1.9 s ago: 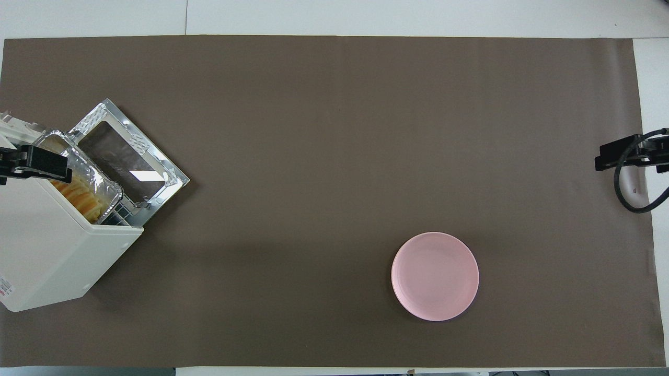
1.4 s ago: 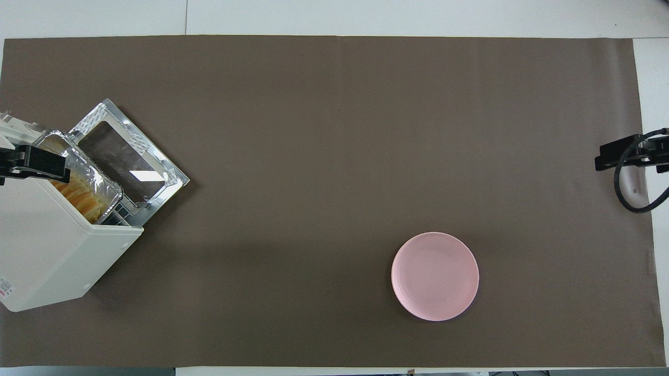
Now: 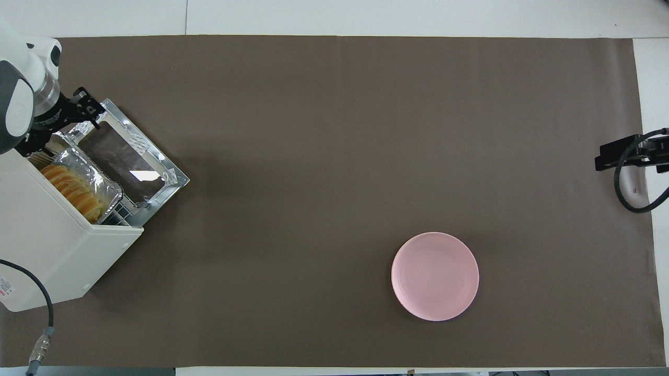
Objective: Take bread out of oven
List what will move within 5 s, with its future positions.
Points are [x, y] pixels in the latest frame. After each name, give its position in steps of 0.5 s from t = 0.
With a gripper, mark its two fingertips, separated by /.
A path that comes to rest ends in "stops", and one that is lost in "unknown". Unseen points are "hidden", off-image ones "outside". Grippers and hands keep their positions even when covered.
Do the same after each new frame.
aluminium foil tray: [77, 180] [78, 180] [80, 181] [106, 166] [184, 155] [300, 159] [344, 166] [368, 172] stops
golden ridged bread roll: [72, 191] [73, 191] [74, 192] [102, 170] [180, 154] [294, 161] [337, 169] [360, 175] stops
robot's left gripper: [91, 124]/[48, 150] [97, 131]/[60, 157] [104, 147]/[87, 161] [102, 141]/[101, 142] [191, 106]/[190, 107] [321, 123]/[320, 124] [396, 158]/[395, 158] [393, 156]/[384, 157] [401, 141]/[360, 149] [255, 121]/[205, 139] [95, 154]/[35, 164]
robot's right gripper: [659, 165]/[601, 163] [659, 165]/[601, 163] [659, 165]/[601, 163] [659, 165]/[601, 163] [659, 165]/[601, 163] [659, 165]/[601, 163] [659, 165]/[601, 163] [659, 165]/[601, 163] [659, 165]/[601, 163] [648, 174]/[591, 175] [483, 156]/[435, 161]

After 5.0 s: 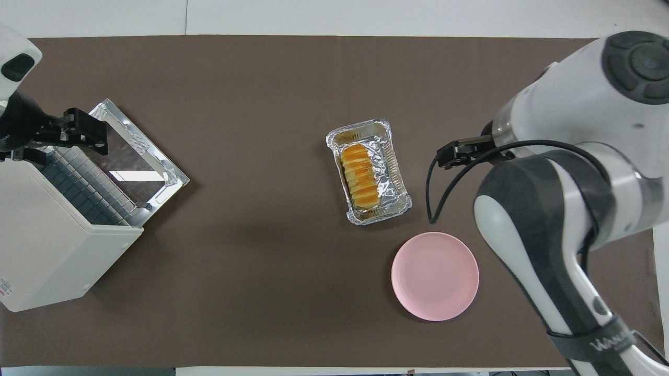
aluminium foil tray: [368, 172] [368, 172] [368, 172] [374, 170] [429, 146] [435, 150] stops
golden ridged bread roll: [360, 175] [360, 175] [360, 175] [366, 175] [417, 150] [423, 154] [422, 156] [422, 156] [423, 156] [424, 156] [437, 164]
robot's left gripper: [101, 148]/[42, 159] [44, 200]/outside [60, 208]/[1, 209] [74, 207]/[17, 206] [91, 208]/[33, 203] [86, 208]/[28, 204] stops
robot's right gripper: [496, 158]/[447, 162] [426, 154]/[388, 156] [418, 169]/[385, 169] [402, 175]/[398, 175] [451, 157]/[450, 157] [458, 161]/[457, 161] [476, 147]/[448, 144] [453, 149]/[418, 146] [449, 154]/[417, 151] [433, 155]/[427, 154] [441, 150]/[438, 150]

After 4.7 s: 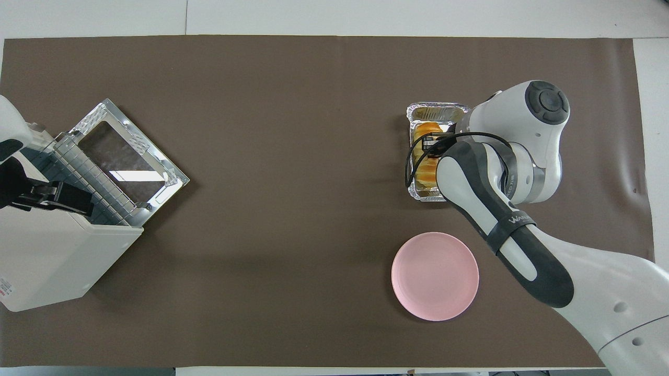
golden ridged bread roll: [428, 155] [442, 170] [439, 248] [436, 277] stops
robot's right gripper: [434, 153]/[431, 153] [448, 165]/[446, 165] [445, 245]/[442, 245] [441, 277]/[438, 277] [450, 275]/[434, 275] [496, 233]/[454, 230] [579, 181]/[526, 184] [604, 166]/[547, 171] [604, 172]/[548, 177] [614, 178]/[557, 179] [619, 178]/[562, 178]

